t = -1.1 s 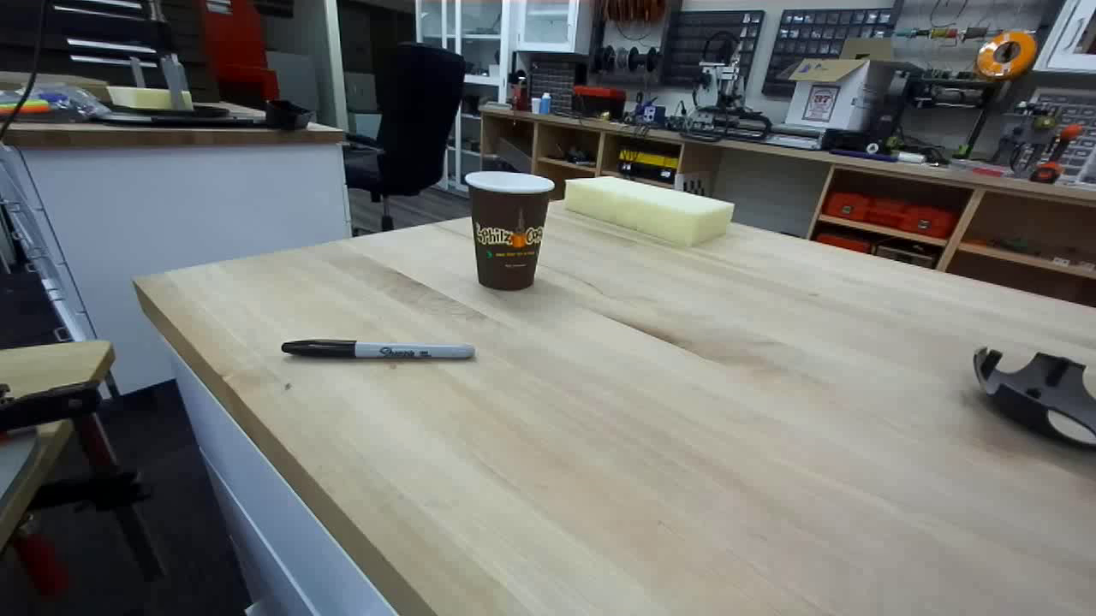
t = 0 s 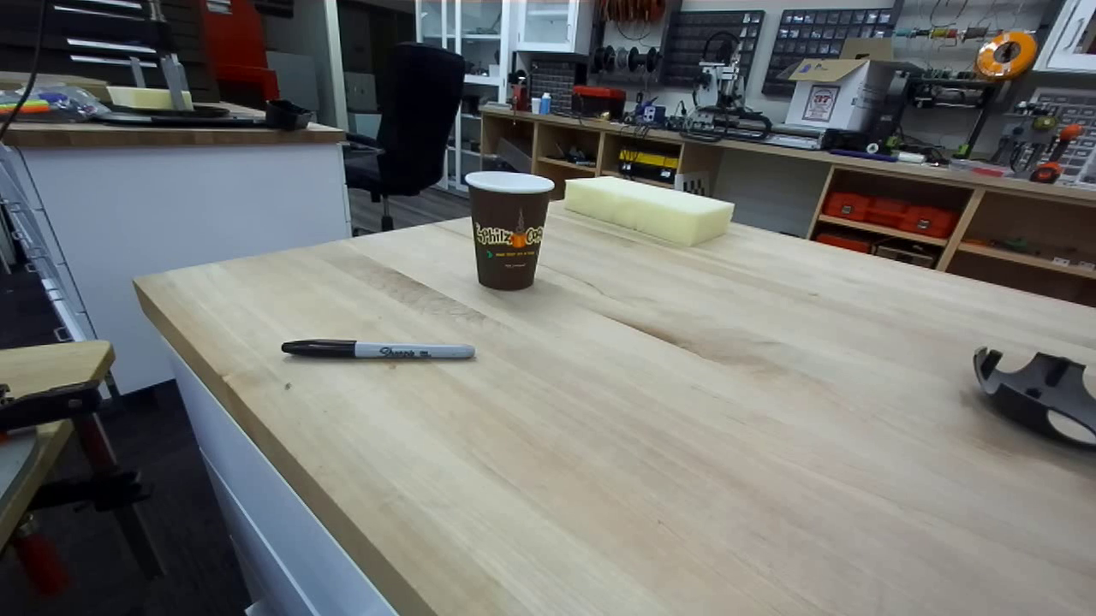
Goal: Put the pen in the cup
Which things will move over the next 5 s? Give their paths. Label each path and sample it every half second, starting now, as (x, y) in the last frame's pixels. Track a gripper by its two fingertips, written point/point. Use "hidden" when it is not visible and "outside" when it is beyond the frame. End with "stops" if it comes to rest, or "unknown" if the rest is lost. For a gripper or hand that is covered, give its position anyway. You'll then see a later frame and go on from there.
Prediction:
gray marker with black cap: (377, 349) (377, 349) (377, 349) (377, 349) (377, 349) (377, 349) (377, 349) (377, 349) (372, 349) (355, 338) (331, 279)
gripper: (273, 2)/(276, 15) (276, 19)/(285, 26) (346, 156)/(368, 109) (364, 272)/(391, 208) (376, 301)/(401, 236) (375, 339)/(401, 270) (374, 366)/(395, 298) (369, 389)/(384, 336) (388, 371)/(393, 353) (371, 355)/(375, 346) (335, 298)/(340, 290)

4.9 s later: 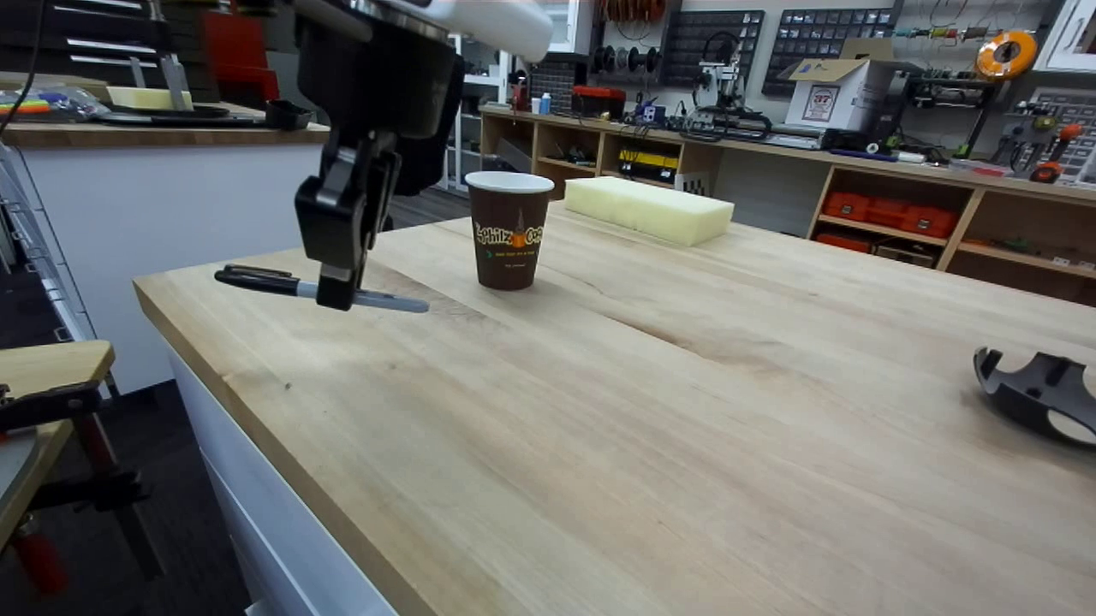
gray marker with black cap: (320, 291) (401, 204) (484, 164) (567, 127) (602, 101) (596, 106) (588, 115) (576, 115) (571, 116) (572, 125) (544, 198)
gripper: (337, 307)/(342, 298) (418, 218)/(419, 213) (527, 123)/(523, 121) (616, 120)/(610, 118) (614, 104)/(607, 102) (613, 109)/(607, 107) (588, 116)/(582, 114) (579, 112)/(574, 110) (585, 120)/(580, 118) (584, 120)/(578, 119) (577, 116)/(562, 112)

